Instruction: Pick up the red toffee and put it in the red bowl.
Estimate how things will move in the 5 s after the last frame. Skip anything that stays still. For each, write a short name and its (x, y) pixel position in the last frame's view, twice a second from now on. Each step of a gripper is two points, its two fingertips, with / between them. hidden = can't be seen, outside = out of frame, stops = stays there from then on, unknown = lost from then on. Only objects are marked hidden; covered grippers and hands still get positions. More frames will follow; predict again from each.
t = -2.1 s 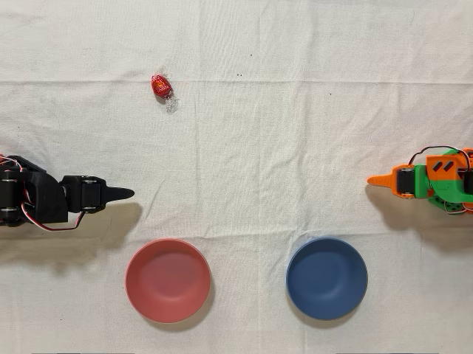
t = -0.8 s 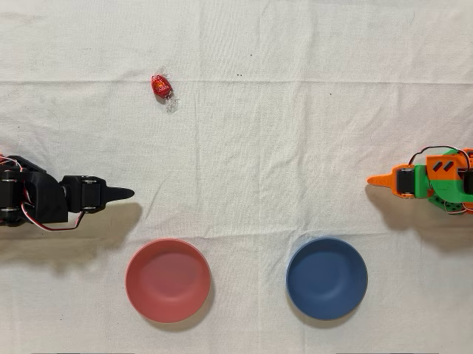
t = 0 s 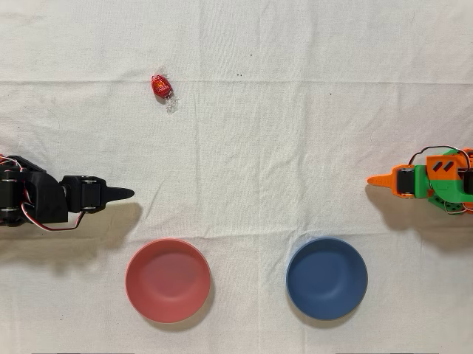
gripper: (131, 193)/(131, 193) (131, 193)/(131, 193) (132, 193)/(132, 193) (124, 196)/(124, 196) (118, 174)/(118, 174) (123, 154)/(123, 154) (121, 114)/(122, 113) (139, 103)/(145, 97) (135, 104)/(156, 81) (140, 108)/(160, 84) (145, 106)/(165, 83)

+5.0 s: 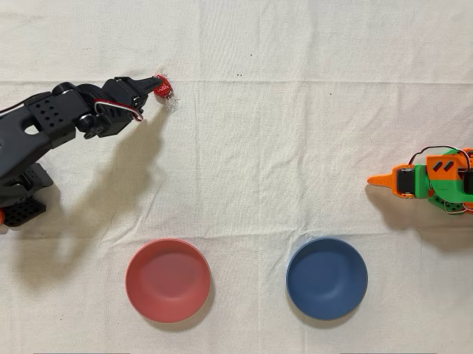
red wrapped toffee: (163, 88) (163, 88) (163, 88) (163, 88) (159, 90) (156, 91) (156, 93) (163, 106) (179, 135) (195, 184) (197, 243)
gripper: (145, 106)/(165, 83) (151, 103)/(170, 80) (157, 96)/(176, 73) (157, 96)/(173, 77) (157, 96)/(164, 89) (157, 97)/(163, 90) (151, 95)/(157, 88) (167, 113)/(174, 107) (179, 138)/(186, 133) (196, 187)/(204, 184) (199, 251)/(208, 251)

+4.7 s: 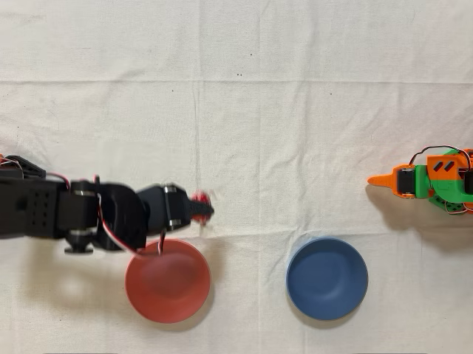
red wrapped toffee: (201, 207) (194, 266) (177, 302) (172, 294) (183, 278) (188, 280) stops
gripper: (201, 214)/(209, 212) (193, 270)/(202, 270) (174, 309)/(182, 311) (169, 298)/(178, 301) (169, 298)/(189, 305) (167, 297)/(203, 309) (167, 299)/(189, 308) (174, 240)/(174, 240) (163, 186)/(163, 186) (145, 183)/(145, 183) (139, 183)/(139, 183)

